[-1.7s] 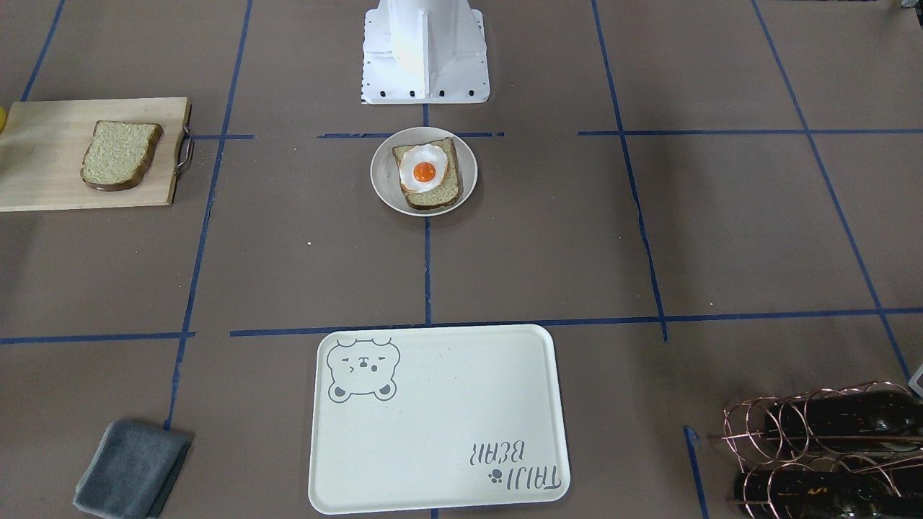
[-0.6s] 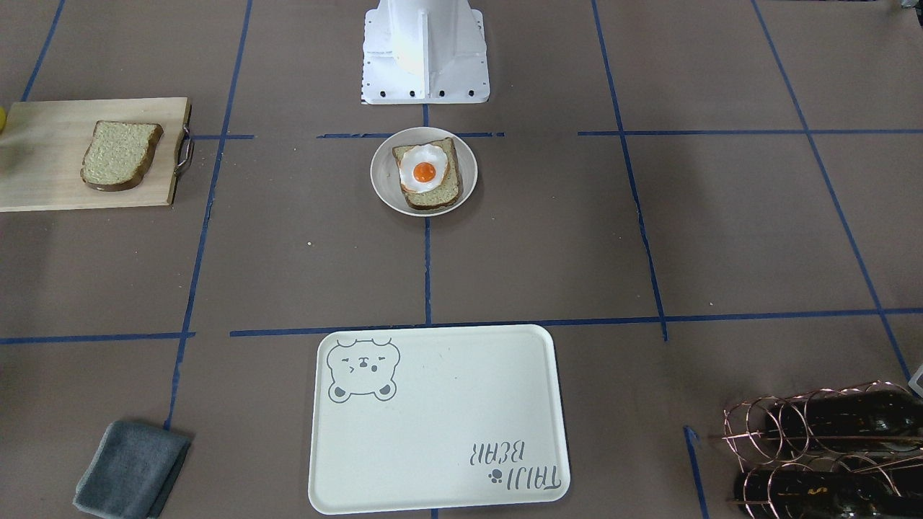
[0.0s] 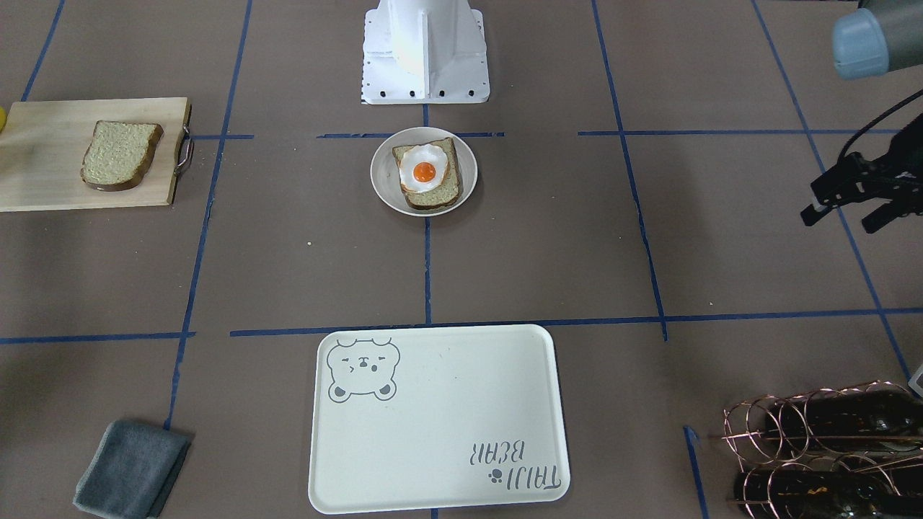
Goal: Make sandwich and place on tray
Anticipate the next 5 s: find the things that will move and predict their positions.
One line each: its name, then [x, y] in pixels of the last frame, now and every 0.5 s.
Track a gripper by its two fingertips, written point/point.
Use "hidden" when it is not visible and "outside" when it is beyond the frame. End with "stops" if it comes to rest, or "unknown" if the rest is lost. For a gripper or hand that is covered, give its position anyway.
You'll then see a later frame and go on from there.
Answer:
robot's left gripper: [861, 228]/[805, 221] [709, 221]/[660, 216] [644, 203]/[596, 199] [605, 195]/[558, 193] [581, 189]/[536, 187] stops
robot's right gripper: outside outside [46, 183]/outside [68, 152]/[18, 156] [94, 150]/[47, 153] [106, 149]/[65, 152] [106, 147]/[77, 150] [103, 148]/[77, 150] [96, 149]/[91, 150] [103, 149]/[98, 150] [108, 145]/[105, 146]

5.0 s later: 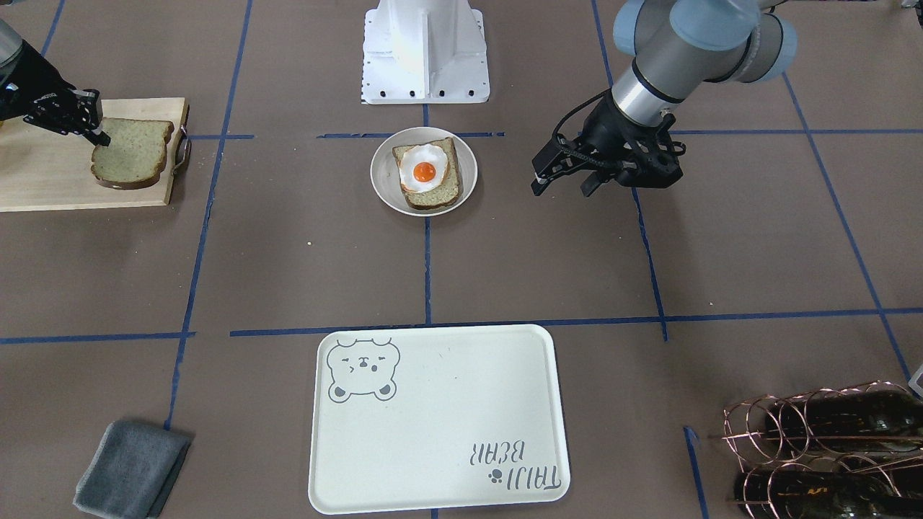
plain bread slice: [131, 153] [219, 154] [307, 156] [396, 157] [414, 161] [428, 166] stops
robot's left gripper: [581, 193]/[536, 192] [583, 194]/[538, 192] [584, 196]/[539, 194] [585, 197]/[541, 195] [586, 198]/[542, 196] [584, 199]/[540, 197] [583, 200]/[539, 198] [574, 198]/[530, 195] [528, 179]/[492, 178] [496, 166]/[471, 166] [484, 167]/[466, 167]
robot's right gripper: [107, 146]/[104, 146] [138, 148]/[135, 149] [240, 164]/[238, 165] [373, 151]/[370, 152] [409, 156]/[406, 157] [405, 159]/[402, 159] [403, 160]/[399, 161] [410, 156]/[380, 163] [377, 171]/[327, 174] [337, 184]/[284, 187] [324, 186]/[269, 189]

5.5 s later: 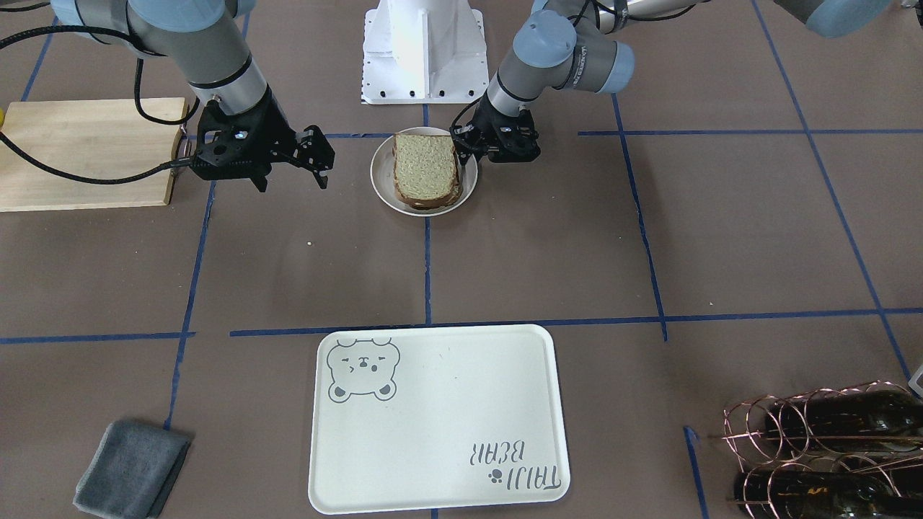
plain bread slice: [425, 169] [417, 166] [409, 166] [408, 185] [417, 266] [444, 344] [451, 392] [454, 413] stops
round white plate: [424, 172] [418, 169] [412, 167] [410, 187] [416, 262] [439, 341] [445, 392] [444, 414] stops
bread slice with fried egg: [427, 173] [421, 170] [415, 168] [414, 188] [419, 265] [440, 342] [444, 391] [443, 413] stops
robot's left gripper: [473, 161]/[459, 161] [465, 158]/[463, 158] [461, 154]/[459, 154] [460, 169]/[458, 170] [455, 225]/[453, 226] [470, 300]/[468, 302] [464, 344]/[463, 346] [460, 352]/[459, 355] [465, 337]/[457, 354] [496, 300]/[482, 318] [588, 224]/[554, 235]
robot's right gripper: [322, 185]/[267, 188] [307, 191]/[250, 194] [246, 188]/[185, 193] [158, 194]/[90, 202] [46, 186]/outside outside outside outside outside outside outside

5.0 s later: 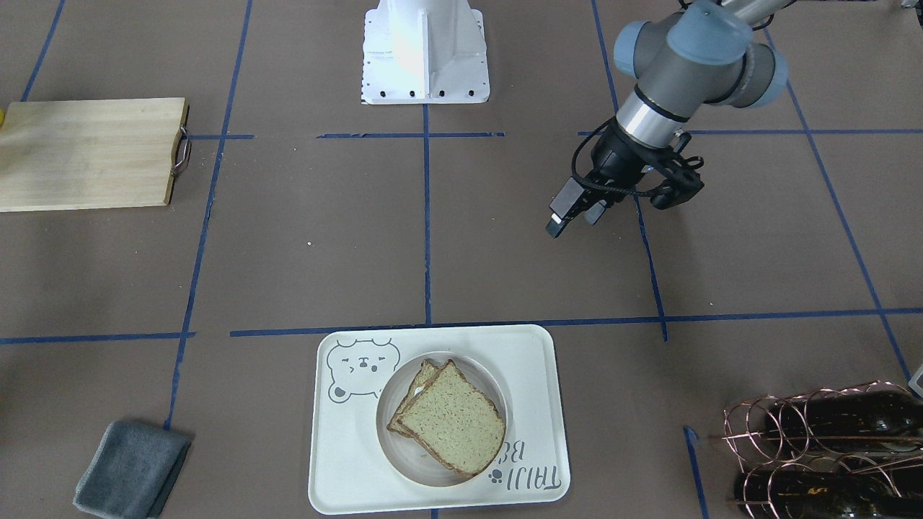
robot's left gripper: [584, 225]/[550, 237] [718, 224]/[669, 229] [866, 221]/[802, 222] outside/[916, 189] outside/[920, 172] outside outside stops

